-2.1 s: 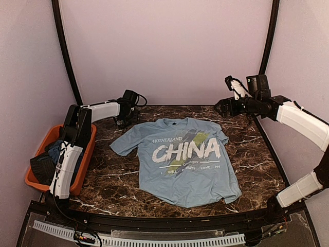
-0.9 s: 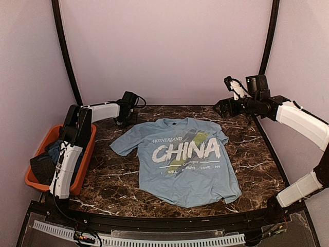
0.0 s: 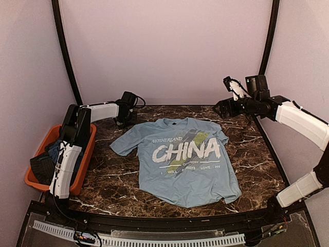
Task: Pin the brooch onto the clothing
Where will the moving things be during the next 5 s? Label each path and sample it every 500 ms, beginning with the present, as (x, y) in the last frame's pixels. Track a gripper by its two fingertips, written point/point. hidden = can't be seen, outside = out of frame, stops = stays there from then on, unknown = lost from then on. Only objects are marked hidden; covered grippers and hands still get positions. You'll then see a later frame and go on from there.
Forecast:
round white brooch: hidden hidden (157, 139) (162, 146) (166, 151) (165, 136) (163, 122) (161, 119) (159, 117) (157, 117) (156, 119)
robot's left gripper: (125, 119)/(132, 120) (126, 110)/(134, 111) (154, 144)/(157, 144) (164, 151)/(162, 151) (167, 153)/(164, 153) (159, 127)/(154, 134) (167, 120)/(163, 127) (165, 116)/(161, 126) (163, 113)/(160, 123) (162, 114)/(159, 125) (161, 115)/(159, 126)
robot's right gripper: (213, 109)/(229, 103) (207, 125)/(219, 117) (195, 154)/(194, 128) (194, 160)/(189, 136) (183, 163)/(178, 143) (178, 155)/(177, 141) (166, 143)/(162, 150) (162, 127)/(156, 137) (161, 121)/(154, 132) (159, 116)/(152, 126) (157, 117)/(153, 124)

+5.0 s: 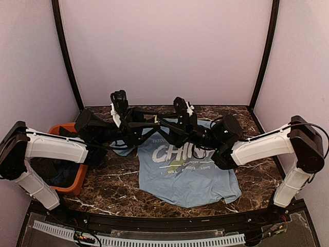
round white brooch: (156, 119) (155, 122) (155, 124) (155, 141) (158, 178) (159, 186) stops
robot's left gripper: (161, 115)/(159, 126) (160, 118)/(159, 129) (158, 120)/(158, 131) (158, 122)/(158, 136) (145, 120)/(148, 137) (130, 143)/(140, 151) (136, 173)/(143, 175) (154, 176)/(158, 177) (156, 178)/(157, 178) (155, 183)/(156, 183) (155, 185)/(155, 185)
robot's right gripper: (157, 117)/(153, 124) (157, 123)/(154, 128) (157, 126)/(155, 130) (159, 124)/(157, 128) (180, 116)/(177, 121) (167, 159)/(172, 160) (164, 183)/(171, 184) (161, 182)/(167, 183) stops

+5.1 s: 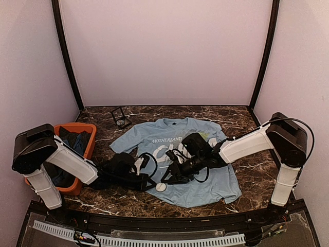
round white brooch: (161, 187) (162, 187) (162, 187) (162, 186) (164, 181) (168, 164) (173, 159) (174, 159) (176, 160) stops
robot's left gripper: (155, 185)/(156, 185) (156, 185)/(156, 185) (156, 184)/(157, 184) (157, 184)/(157, 184) (152, 177)/(157, 178) (160, 165)/(164, 165) (165, 165)/(167, 165) (168, 165)/(170, 165) (171, 165)/(173, 165) stops
robot's right gripper: (162, 181)/(168, 182) (164, 185)/(171, 186) (163, 187)/(167, 188) (163, 185)/(163, 185) (164, 178)/(165, 178) (170, 163)/(171, 163) (176, 159)/(176, 159) (177, 159)/(177, 158) (179, 159)/(179, 159) stops

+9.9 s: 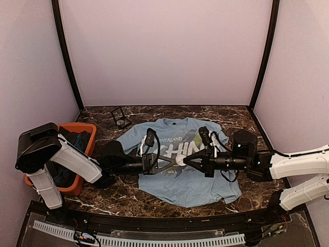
round white brooch: (181, 160) (178, 166) (178, 168) (177, 166) (176, 165) (176, 164) (176, 164) (176, 163) (177, 154) (179, 144) (183, 126)
robot's left gripper: (174, 162)/(175, 161) (176, 162)/(177, 162) (176, 166)/(176, 166) (175, 162)/(175, 163) (174, 163)/(174, 163) (174, 163)/(174, 163) (174, 163)/(174, 163) (174, 162)/(174, 162) (173, 161)/(173, 162) (145, 121)/(154, 124) (136, 119)/(151, 132)
robot's right gripper: (184, 160)/(184, 160) (181, 165)/(182, 165) (181, 168)/(181, 167) (179, 169)/(180, 166) (179, 167)/(180, 165) (178, 163)/(178, 162) (178, 164)/(178, 162) (179, 165)/(179, 164) (179, 164)/(179, 163) (181, 144)/(182, 144) (185, 127)/(186, 127)

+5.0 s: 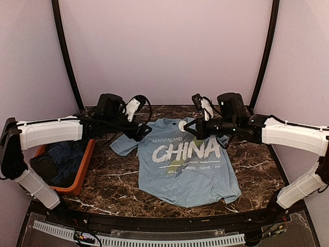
round white brooch: (183, 126) (187, 124) (188, 121) (189, 120) (187, 122) (185, 124) (176, 127) (167, 134) (163, 139) (162, 141) (162, 144)
robot's left gripper: (136, 118)/(151, 130) (136, 115)/(150, 127) (136, 124)/(147, 135) (140, 126)/(149, 136) (141, 133)/(149, 142) (145, 141)/(146, 141) (145, 148)/(145, 148) (145, 148)/(146, 149) (144, 147)/(148, 151) (145, 148)/(148, 150) (148, 147)/(148, 147)
robot's right gripper: (185, 127)/(185, 127) (189, 125)/(189, 125) (192, 123)/(192, 123) (190, 121)/(191, 121) (189, 123)/(189, 123) (187, 124)/(188, 124) (178, 128)/(178, 128) (168, 135)/(168, 135) (164, 140)/(164, 140) (163, 140)/(164, 140) (165, 145)/(165, 145)

